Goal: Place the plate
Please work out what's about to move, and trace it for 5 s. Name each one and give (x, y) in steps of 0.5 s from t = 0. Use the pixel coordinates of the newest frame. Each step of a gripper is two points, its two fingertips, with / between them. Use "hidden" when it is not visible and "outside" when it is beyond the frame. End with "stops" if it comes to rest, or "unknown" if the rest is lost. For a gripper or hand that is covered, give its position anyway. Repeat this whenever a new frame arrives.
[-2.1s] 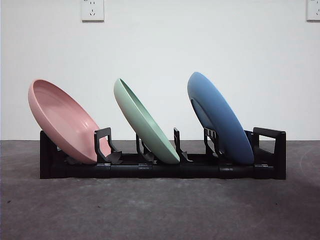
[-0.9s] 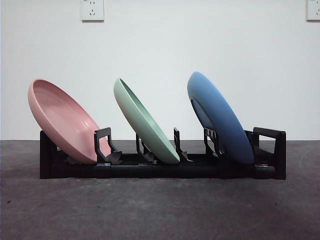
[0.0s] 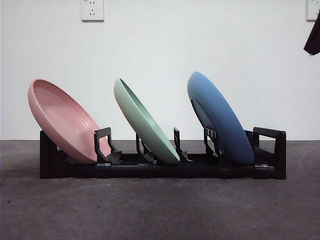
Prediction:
blue plate: (221, 119) (221, 119) (221, 119) (218, 107) (211, 77) (211, 29) (196, 74) (169, 143) (146, 191) (140, 206) (139, 211)
right gripper: (306, 50)/(311, 55) (262, 27)/(279, 37) (196, 62)/(213, 68) (189, 71)/(205, 73) (187, 43)/(196, 42) outside (195, 78)/(211, 70) (174, 168)/(191, 157) (147, 224)/(164, 209) (147, 172)/(166, 167) (191, 55)/(210, 66)

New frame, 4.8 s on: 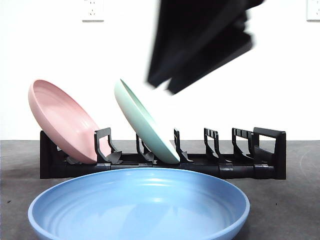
pink plate: (69, 121) (69, 121) (67, 121) (60, 115) (37, 77) (20, 67) (29, 108) (68, 147) (110, 177) (131, 200) (136, 203)
left gripper: outside (3, 53)/(29, 52) (17, 71)/(33, 71) (22, 79)/(31, 81) outside outside outside outside (18, 155)/(30, 153) (26, 171)/(54, 165) (18, 172)/(64, 158)
right gripper: (153, 85)/(171, 93) (222, 31)/(241, 45) (224, 31)/(243, 45) (230, 35)/(249, 49) (238, 41)/(257, 52) (242, 45)/(263, 53) (245, 40)/(266, 49) (248, 29)/(268, 39) (249, 22)/(270, 32) (250, 22)/(270, 33) (230, 22)/(251, 34)

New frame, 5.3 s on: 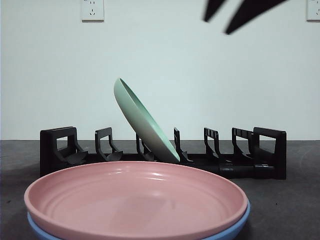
green plate: (146, 121) (146, 121) (146, 121) (140, 88) (129, 24) (142, 17) (164, 64) (145, 151) (130, 177) (139, 196) (139, 196)
right gripper: (206, 21)/(227, 34) (113, 62)/(137, 74) (105, 87)/(125, 90) (108, 56)/(116, 54) (102, 2)/(107, 0) outside (142, 39)/(152, 32) (112, 153)/(126, 142) (68, 173)/(92, 162) (101, 106)/(133, 107) (179, 58)/(199, 63)

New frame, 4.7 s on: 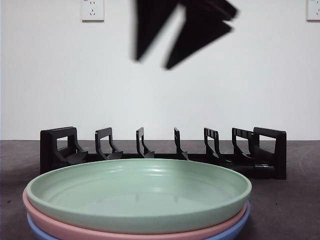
right gripper: (137, 61)/(167, 69) (205, 56)/(219, 60) (247, 50)/(250, 51) (244, 44)/(247, 46) (243, 43)/(246, 44) (242, 38)/(245, 40) outside outside outside outside outside

